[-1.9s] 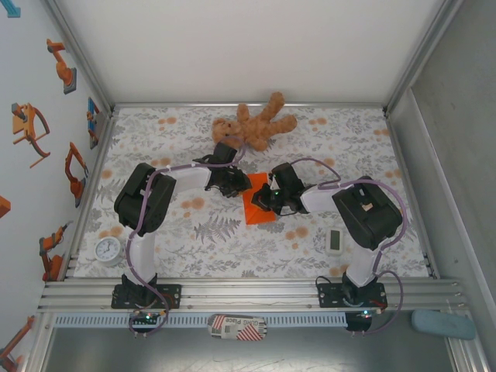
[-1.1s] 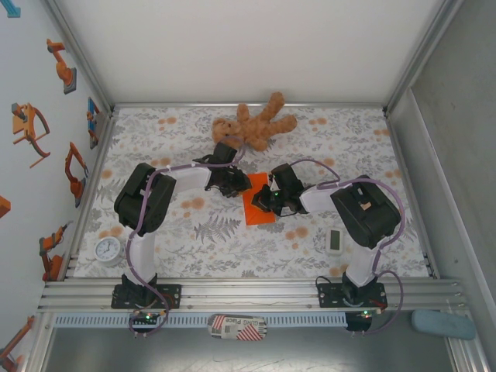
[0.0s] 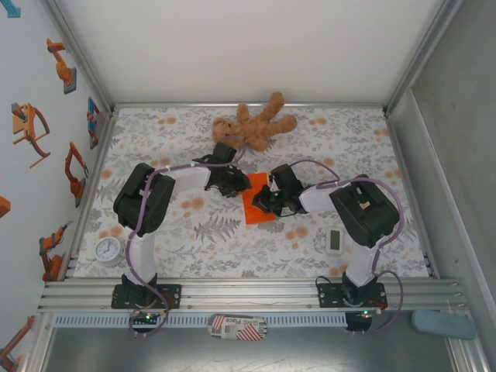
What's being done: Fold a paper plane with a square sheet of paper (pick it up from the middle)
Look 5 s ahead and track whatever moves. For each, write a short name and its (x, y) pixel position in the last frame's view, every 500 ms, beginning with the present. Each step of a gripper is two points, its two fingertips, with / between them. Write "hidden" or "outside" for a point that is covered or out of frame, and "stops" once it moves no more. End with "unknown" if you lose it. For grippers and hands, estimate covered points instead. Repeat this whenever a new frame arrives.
robot's left gripper: (246, 191)/(250, 189) (221, 174)/(227, 170) (229, 187)/(232, 185) (247, 197)/(248, 196) stops
robot's right gripper: (252, 204)/(252, 204) (247, 199)/(252, 203) (248, 200)/(252, 203) (252, 203)/(252, 204) (252, 203)/(252, 204) (253, 202)/(253, 202) (253, 202)/(254, 202) (271, 198)/(271, 198) (258, 196)/(258, 196) (265, 196)/(265, 196) (269, 190)/(269, 190)

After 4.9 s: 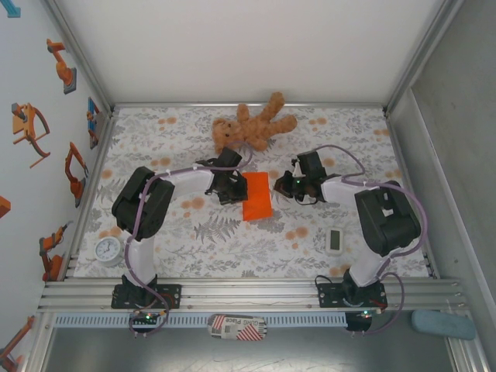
robot's left gripper: (245, 200)/(245, 200) (245, 198)/(246, 198) (246, 198)/(246, 198) (246, 193)/(247, 193) (251, 206)/(251, 206) (252, 209)/(252, 209) (249, 212)/(249, 212) (248, 213)/(249, 213) (243, 219)/(244, 218) (244, 210)/(244, 210) (253, 209)/(253, 209)
robot's right gripper: (274, 188)/(274, 188) (254, 202)/(254, 202) stops

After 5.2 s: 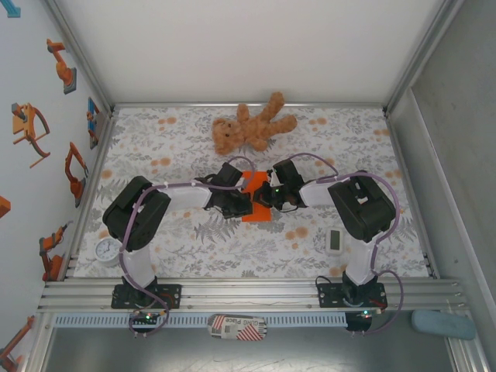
robot's left gripper: (252, 213)/(252, 213) (245, 220)/(245, 220) (247, 211)/(247, 211) (246, 214)/(247, 214) (246, 214)/(247, 214) (246, 214)/(246, 214) (245, 214)/(246, 214) (247, 195)/(251, 194) (244, 199)/(248, 197) stops
robot's right gripper: (253, 200)/(253, 200) (253, 200)/(253, 200) (253, 200)/(253, 200) (254, 199)/(254, 199) (252, 202)/(252, 202) (252, 206)/(252, 206) (275, 188)/(275, 188) (266, 192)/(273, 197) (260, 193)/(265, 197) (259, 196)/(265, 201) (257, 193)/(261, 197)

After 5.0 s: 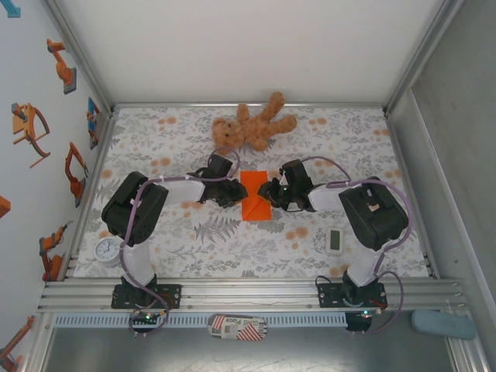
orange folded paper: (255, 195) (255, 193) (254, 185) (247, 159) (244, 155) (245, 153) (247, 153) (219, 161) (212, 182) (222, 194) (224, 195)
robot's left gripper: (243, 199)/(247, 197) (243, 199)/(247, 197) (227, 184)/(237, 176) (230, 180)/(241, 168) (239, 172)/(246, 164) (236, 162)/(237, 160) (234, 163)/(234, 163) (211, 167)/(212, 167) (210, 179)/(211, 179) (236, 198)/(244, 201) (226, 189)/(244, 189)
robot's right gripper: (257, 193)/(261, 197) (257, 195)/(258, 196) (256, 184)/(257, 184) (252, 156)/(252, 156) (250, 153)/(250, 153) (250, 154)/(250, 154) (257, 151)/(264, 157) (277, 161)/(292, 169) (301, 153)/(319, 161) (312, 158)/(329, 166) (294, 170)/(309, 176)

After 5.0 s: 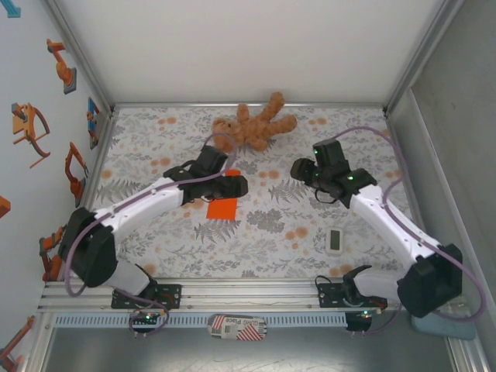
orange folded paper: (224, 195) (224, 195) (226, 196) (233, 198) stops
robot's left gripper: (226, 190)/(245, 189) (178, 197)/(201, 187) (175, 198)/(198, 187) (184, 198)/(205, 187) (193, 202)/(212, 190) (209, 211)/(223, 202) (219, 216)/(225, 212) (223, 212)/(229, 208) (220, 212)/(227, 209) (225, 211)/(230, 208) (223, 206)/(228, 202)
robot's right gripper: (295, 170)/(310, 176) (234, 193)/(243, 196) (218, 199)/(225, 202) (232, 209)/(240, 208) (235, 197)/(242, 198) (238, 202)/(245, 204) stops

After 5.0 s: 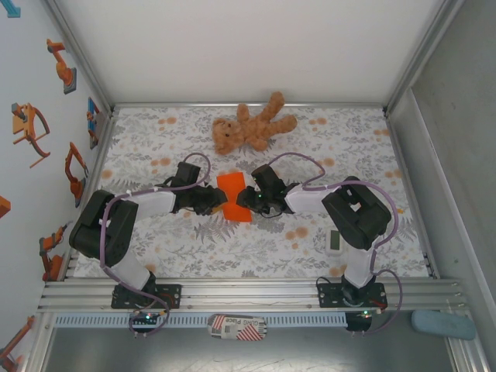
orange folded paper: (234, 197) (236, 198) (237, 198) (238, 197) (239, 197) (239, 197) (239, 197) (238, 197) (237, 201) (237, 204) (237, 206)
robot's left gripper: (223, 206)/(228, 202) (226, 205)/(228, 203) (228, 203)/(228, 202) (228, 203)/(229, 202) (229, 200)/(229, 200) (229, 200)/(229, 200) (229, 200)/(229, 200) (229, 201)/(229, 200) (212, 195)/(218, 190) (228, 189)/(232, 186) (231, 196)/(233, 195)
robot's right gripper: (238, 202)/(244, 205) (240, 203)/(246, 206) (241, 191)/(254, 195) (239, 204)/(259, 193) (238, 226)/(251, 208) (237, 221)/(245, 208) (235, 215)/(241, 206) (232, 210)/(233, 208) (232, 214)/(232, 214) stops

